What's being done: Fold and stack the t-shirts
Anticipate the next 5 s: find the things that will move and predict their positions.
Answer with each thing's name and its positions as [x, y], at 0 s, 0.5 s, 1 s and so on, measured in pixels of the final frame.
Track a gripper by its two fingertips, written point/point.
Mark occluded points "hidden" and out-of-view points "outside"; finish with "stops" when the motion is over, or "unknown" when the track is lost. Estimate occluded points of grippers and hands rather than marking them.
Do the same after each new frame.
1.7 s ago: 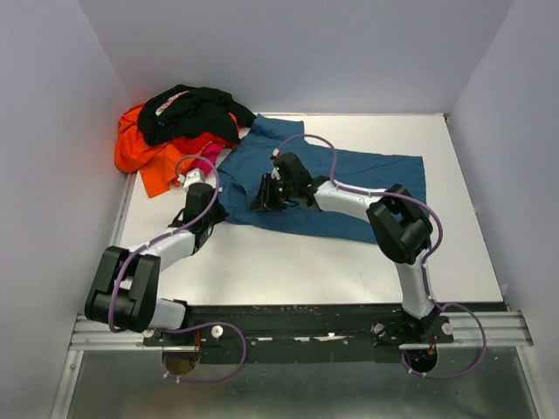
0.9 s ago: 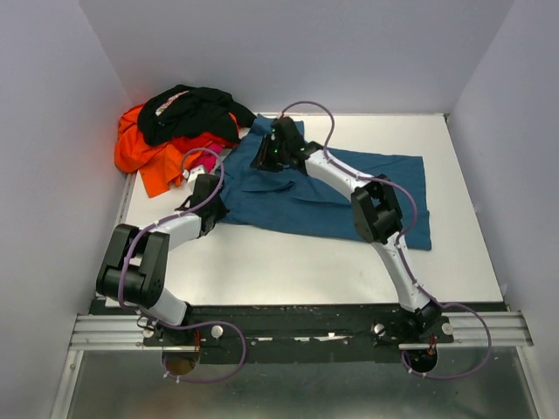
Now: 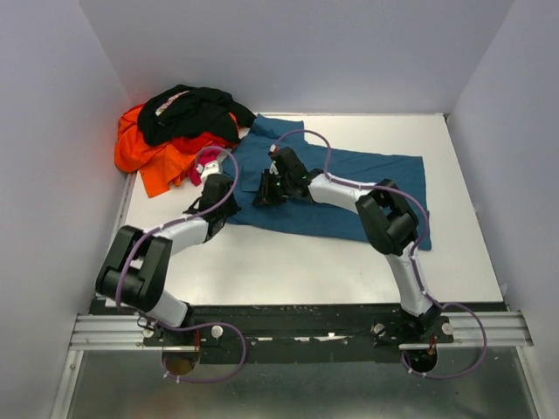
robot's left gripper: [234, 201]/[234, 201] [230, 206]/[230, 206] [230, 206]/[230, 206] [225, 205]/[225, 205] [223, 205]/[223, 205] [217, 204]/[217, 204] [204, 223]/[216, 215] [203, 225]/[211, 216] [207, 225]/[214, 215] [209, 221]/[215, 212] [206, 219]/[206, 219]
robot's right gripper: [254, 204]/[257, 205] [258, 186]/[259, 186] [269, 159]/[275, 161] [287, 170]/[292, 171] [296, 178]/[296, 178] [318, 180]/[322, 181] [370, 232]/[381, 241] [390, 244]/[395, 254] [393, 242]/[397, 251] [396, 246]/[396, 246] [399, 248]/[399, 248]

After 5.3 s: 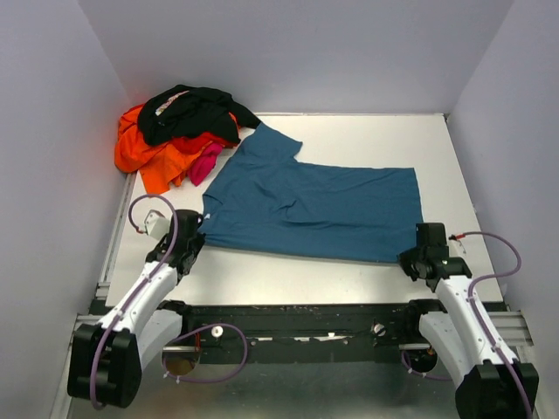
robot's left gripper: [197, 237]/[197, 237] [182, 251]/[196, 232] [231, 163]/[248, 154] [254, 119]/[269, 115] [235, 144]/[249, 140] [244, 145]/[244, 145] [247, 145]/[247, 145] [250, 146]/[250, 146] stops
robot's right gripper: [401, 261]/[401, 261] [398, 231]/[410, 246] [384, 195]/[397, 203] [379, 190]/[392, 198] [378, 190]/[390, 197] [385, 183]/[397, 193] [408, 173]/[418, 184] [406, 173]/[415, 182] [407, 171]/[415, 179] [403, 170]/[412, 177] [404, 166]/[413, 172]

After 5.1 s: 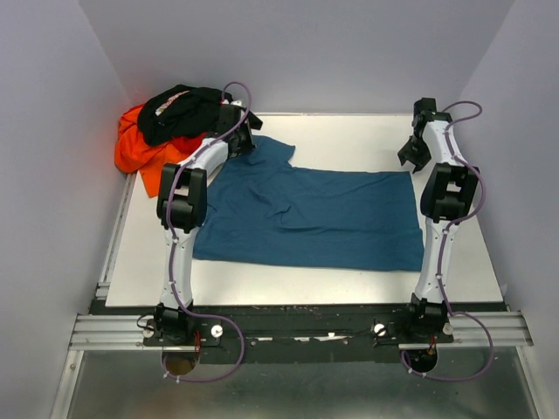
blue t-shirt: [304, 212] [304, 212] [304, 212] [304, 212] [304, 212] [304, 212] [305, 213] [306, 217] [308, 221] [309, 225] [309, 231]
robot's left gripper: [252, 146]/[252, 146] [251, 147]/[251, 147] [251, 146]/[251, 146] [251, 146]/[251, 146] [250, 146]/[250, 146] [250, 143]/[250, 143] [248, 145]/[248, 145] [241, 149]/[241, 149] [233, 157]/[233, 157] [225, 168]/[225, 168] [226, 204]/[226, 204]
robot's right gripper: [404, 166]/[414, 173] [401, 173]/[404, 174] [404, 174]/[405, 174] [405, 173]/[410, 175] [406, 171]/[411, 174] [413, 169]/[413, 169] [412, 176]/[412, 176] [419, 178]/[419, 178] [423, 188]/[423, 188] [424, 199]/[424, 199] [421, 218]/[427, 224]

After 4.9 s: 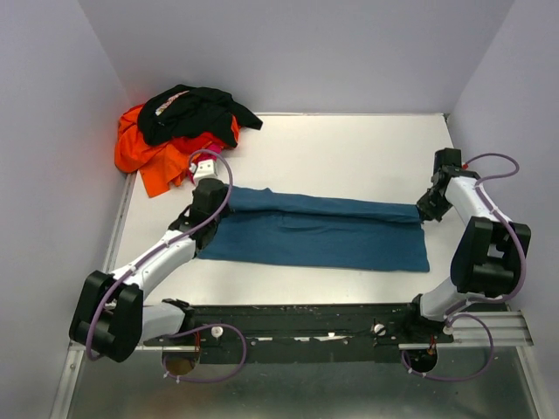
blue t-shirt: [309, 230] [309, 233] [309, 233] [308, 233] [308, 233] [307, 233] [307, 233] [307, 233] [307, 233] [303, 235] [300, 237]
robot's left gripper: [224, 199]/[224, 199] [227, 232]/[227, 232] [213, 233]/[230, 226] [207, 195]/[217, 188] [207, 207]/[213, 202] [205, 206]/[211, 202] [204, 206]/[210, 202] [203, 203]/[210, 198] [209, 201]/[217, 196] [214, 207]/[222, 202] [214, 206]/[222, 201]
robot's right gripper: [424, 219]/[424, 219] [415, 207]/[425, 218] [318, 190]/[329, 194] [270, 188]/[280, 191] [261, 197]/[270, 198] [262, 201]/[262, 201] [275, 219]/[275, 219] [282, 236]/[295, 236] [250, 211]/[262, 210] [243, 230]/[253, 229] [256, 273]/[262, 268]

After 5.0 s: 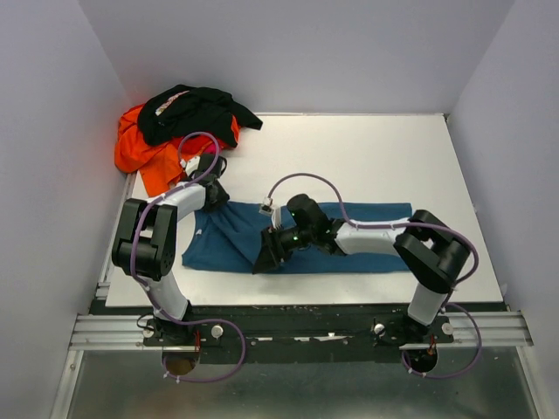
robot's left gripper: [214, 206]/[222, 201] [211, 201]/[219, 196] [217, 211]/[226, 206] [214, 228]/[222, 224] [208, 224]/[216, 219] [229, 215]/[237, 211] [240, 215]/[248, 211] [240, 213]/[249, 210] [236, 213]/[245, 209] [228, 223]/[240, 218] [238, 247]/[248, 243]
robot's right gripper: [253, 271]/[259, 266] [257, 259]/[266, 253] [242, 278]/[251, 271] [251, 233]/[261, 231] [246, 243]/[257, 243] [253, 248]/[265, 246] [258, 251]/[269, 249] [231, 267]/[242, 263] [248, 267]/[258, 262] [271, 270]/[279, 269] [267, 272]/[277, 272]

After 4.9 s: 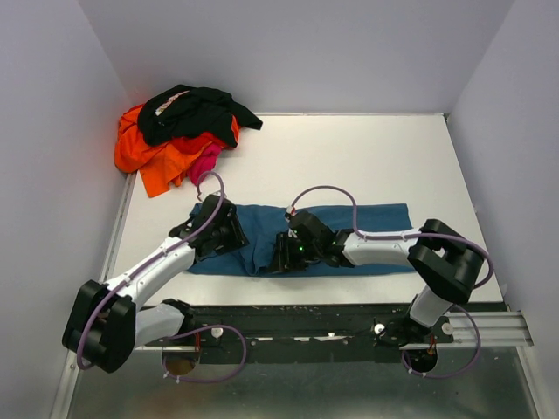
robot's left gripper: [237, 246]/[248, 242] [241, 250]/[247, 248] [241, 250]/[241, 250] [229, 278]/[229, 278] [211, 290]/[229, 271] [209, 263]/[222, 252] [208, 259]/[216, 251] [214, 257]/[219, 252] [212, 258]/[216, 254] [208, 246]/[211, 243] [221, 235]/[225, 233]
robot's right gripper: [267, 272]/[277, 272] [265, 271]/[274, 271] [266, 267]/[276, 268] [266, 265]/[277, 266] [263, 264]/[277, 266] [266, 266]/[274, 268] [268, 270]/[272, 271] [270, 269]/[275, 270] [280, 270]/[286, 270] [272, 262]/[282, 262] [276, 270]/[276, 270]

